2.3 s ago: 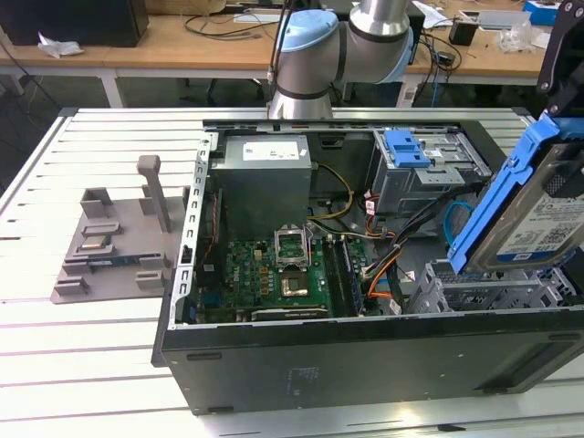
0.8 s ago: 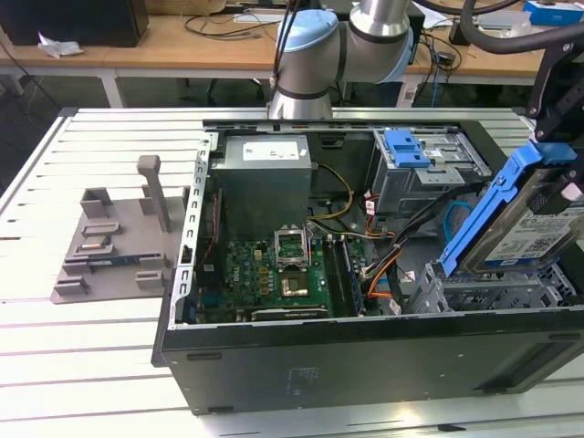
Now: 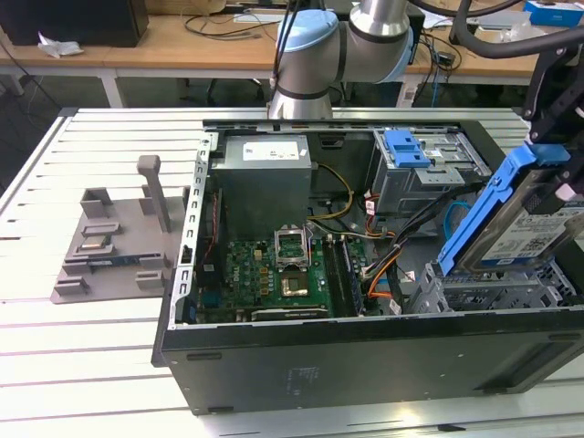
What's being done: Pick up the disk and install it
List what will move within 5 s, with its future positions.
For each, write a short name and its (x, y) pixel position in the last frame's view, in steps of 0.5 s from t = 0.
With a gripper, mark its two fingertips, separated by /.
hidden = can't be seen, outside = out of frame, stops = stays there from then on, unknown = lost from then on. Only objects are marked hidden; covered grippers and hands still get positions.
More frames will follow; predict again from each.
hard disk in blue caddy: (531, 213) (526, 218) (522, 222) (518, 225) (513, 232) (508, 239) (503, 245) (499, 252) (495, 256) (493, 258) (492, 259)
black robot gripper: (536, 209)/(530, 194) (532, 214)/(526, 199) (527, 217)/(522, 202) (523, 220)/(517, 205) (519, 227)/(513, 212) (514, 234)/(509, 219) (509, 241)/(504, 226) (505, 247)/(499, 233) (501, 253)/(496, 238) (500, 256)/(494, 241) (499, 257)/(493, 240)

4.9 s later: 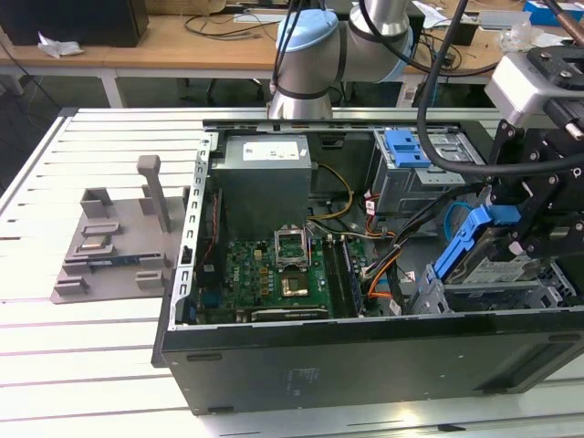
hard disk in blue caddy: (492, 259) (492, 259) (492, 259) (491, 261) (484, 273) (478, 284) (472, 295) (469, 299) stops
black robot gripper: (498, 257)/(493, 243) (502, 255)/(494, 229) (506, 252)/(495, 215) (510, 248)/(496, 204) (513, 240)/(502, 206) (516, 232)/(507, 208) (519, 223)/(512, 210) (526, 222)/(520, 214) stops

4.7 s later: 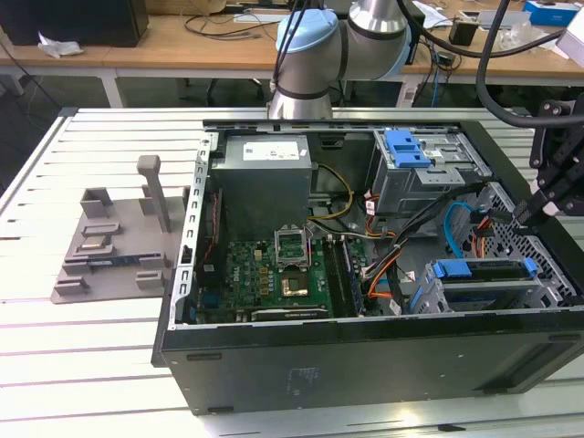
black robot gripper: (526, 222)/(520, 214) (529, 225)/(518, 209) (532, 229)/(516, 205) (527, 226)/(509, 200) (514, 219)/(498, 196) (507, 225)/(492, 206) (504, 227)/(490, 211) (502, 226)/(491, 214) (500, 226)/(492, 216) (499, 225)/(492, 218) (498, 226)/(493, 222)

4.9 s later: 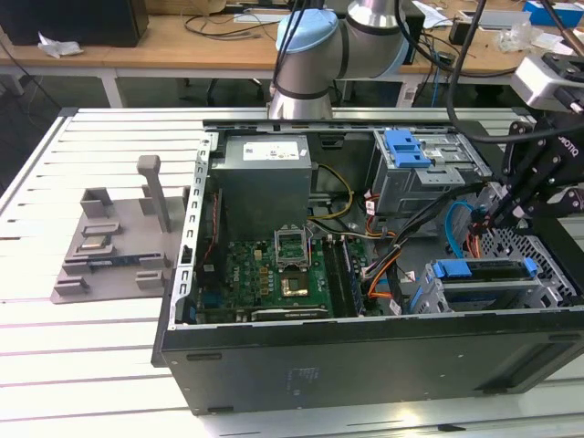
multicolored SATA power cable: (482, 233) (483, 237) (485, 241) (487, 245) (488, 249) stops
black robot gripper: (497, 224)/(493, 220) (499, 233)/(495, 228) (501, 242)/(496, 237) (503, 250)/(498, 245) (505, 259)/(500, 254) stops

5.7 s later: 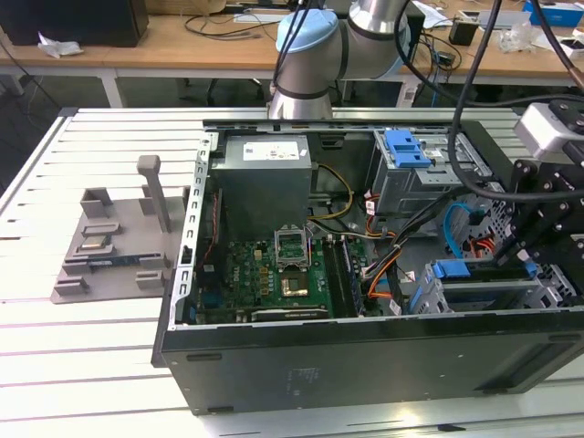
black robot gripper: (501, 264)/(496, 258) (501, 266)/(495, 256) (505, 261)/(498, 250) (513, 250)/(506, 241) (523, 237)/(516, 229) (524, 235)/(516, 227) (525, 237)/(514, 224) (527, 240)/(511, 220) (503, 225)/(489, 205) (484, 221)/(471, 203) (481, 223)/(471, 209)

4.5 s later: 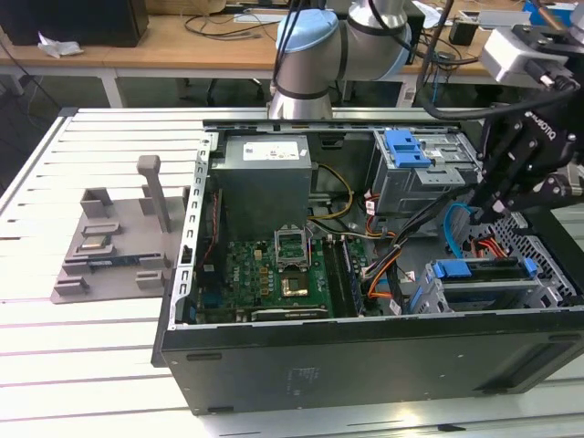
blue SATA data cable: (457, 224) (457, 225) (458, 226) (459, 227) (461, 232) (463, 236) (466, 241) stops
black robot gripper: (484, 221)/(471, 203) (481, 223)/(471, 209) (478, 225)/(472, 215) (476, 228)/(472, 222) (480, 238)/(476, 232) (483, 247)/(479, 241) (487, 256)/(482, 251) (485, 260)/(481, 255) (485, 261)/(480, 255) (487, 262)/(482, 257) (491, 265)/(486, 258)

